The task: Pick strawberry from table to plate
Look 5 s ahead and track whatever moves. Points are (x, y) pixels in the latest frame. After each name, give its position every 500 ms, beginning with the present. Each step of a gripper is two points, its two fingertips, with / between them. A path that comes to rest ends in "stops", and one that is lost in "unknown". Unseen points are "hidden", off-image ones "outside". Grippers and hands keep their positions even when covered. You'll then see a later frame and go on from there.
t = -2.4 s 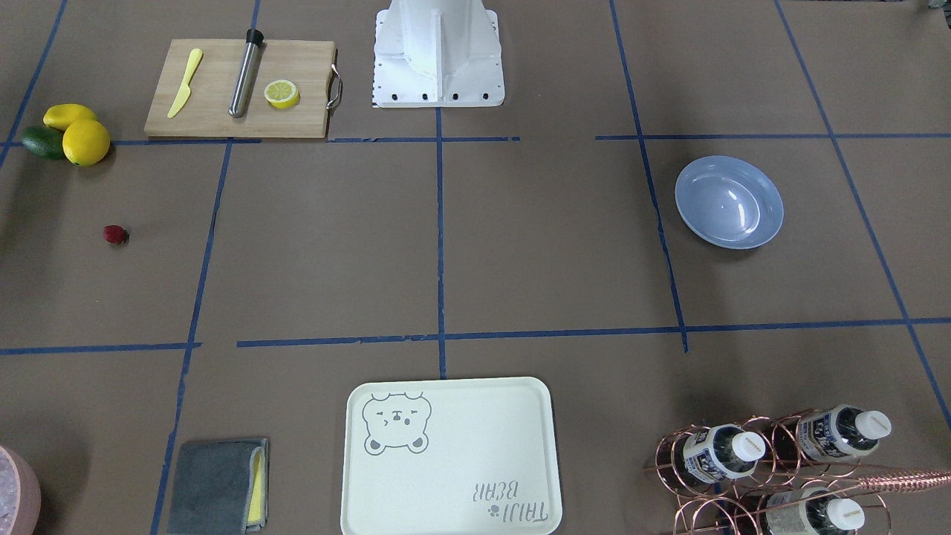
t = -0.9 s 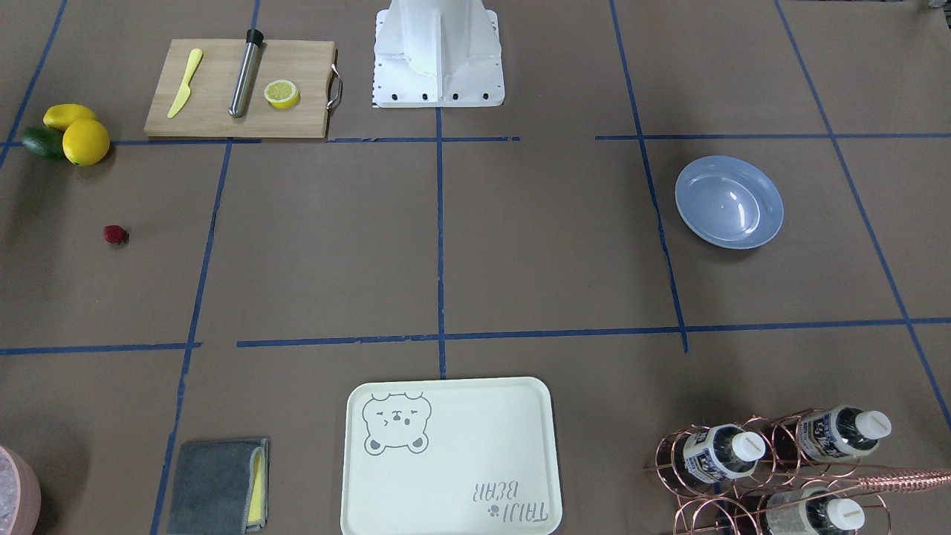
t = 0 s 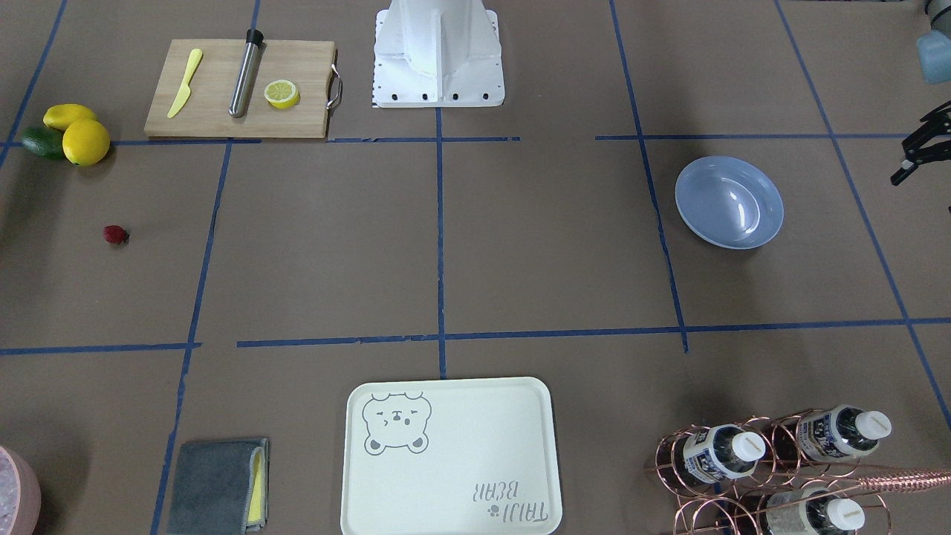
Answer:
blue plate: (728, 202) (728, 202) (728, 202) (727, 202) (701, 201) (611, 211) (485, 227) (464, 227) (442, 226) stops
robot's left gripper: (950, 214)/(895, 186) (852, 225)/(809, 206) (796, 219)/(769, 208) (777, 217)/(761, 211) (758, 213)/(756, 212) (689, 223)/(687, 223) (535, 235)/(533, 234) (488, 230)/(486, 230) (489, 231)/(486, 231) (496, 235)/(483, 232) (578, 259)/(530, 243)

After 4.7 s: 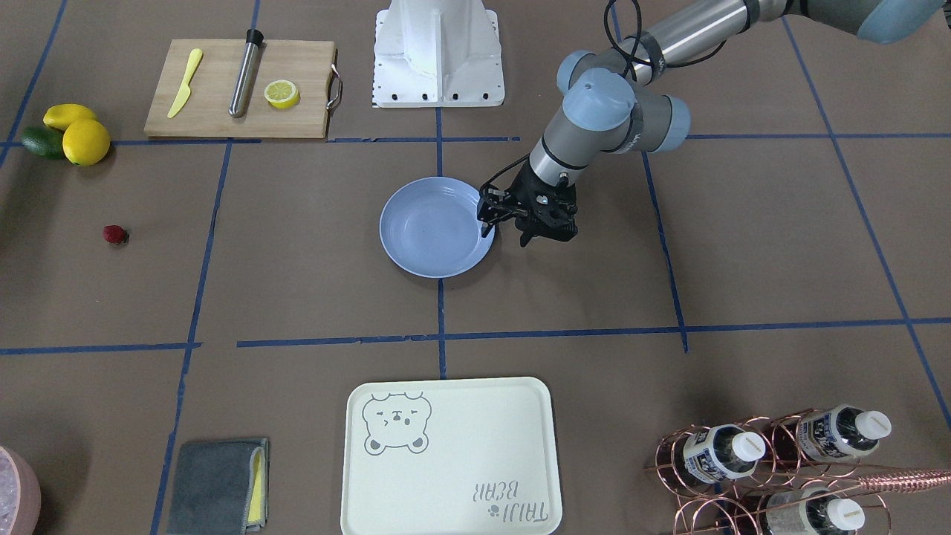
red strawberry: (114, 235) (114, 235) (114, 235) (114, 235) (114, 235) (114, 235) (114, 235) (114, 235) (114, 235) (153, 231) (239, 222)
robot's left gripper: (515, 243)/(485, 235) (664, 279)/(610, 259) outside/(897, 274) outside outside stops
robot's right gripper: outside outside outside outside (67, 218)/(6, 240) (123, 231)/(67, 246) (133, 239)/(82, 253) (138, 235)/(90, 249) (141, 234)/(102, 246) (142, 232)/(124, 238) (253, 226)/(235, 232)

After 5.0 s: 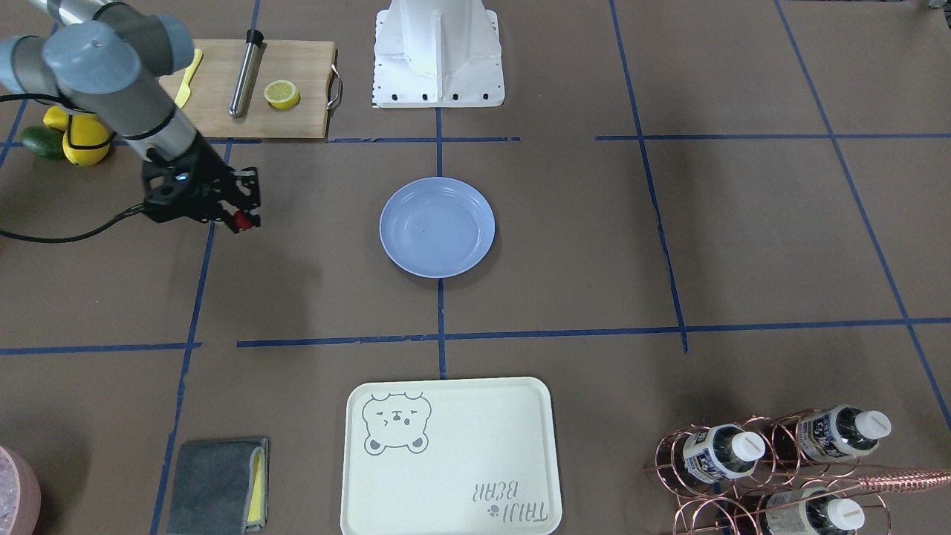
red strawberry: (242, 221) (370, 221) (432, 222) stops
robot's right gripper: (260, 226)/(242, 231) (411, 226)/(392, 228) (447, 233)/(429, 234) (447, 235)/(429, 236) (458, 229)/(426, 231) (423, 226)/(366, 232) (173, 274)/(98, 292) outside outside outside outside

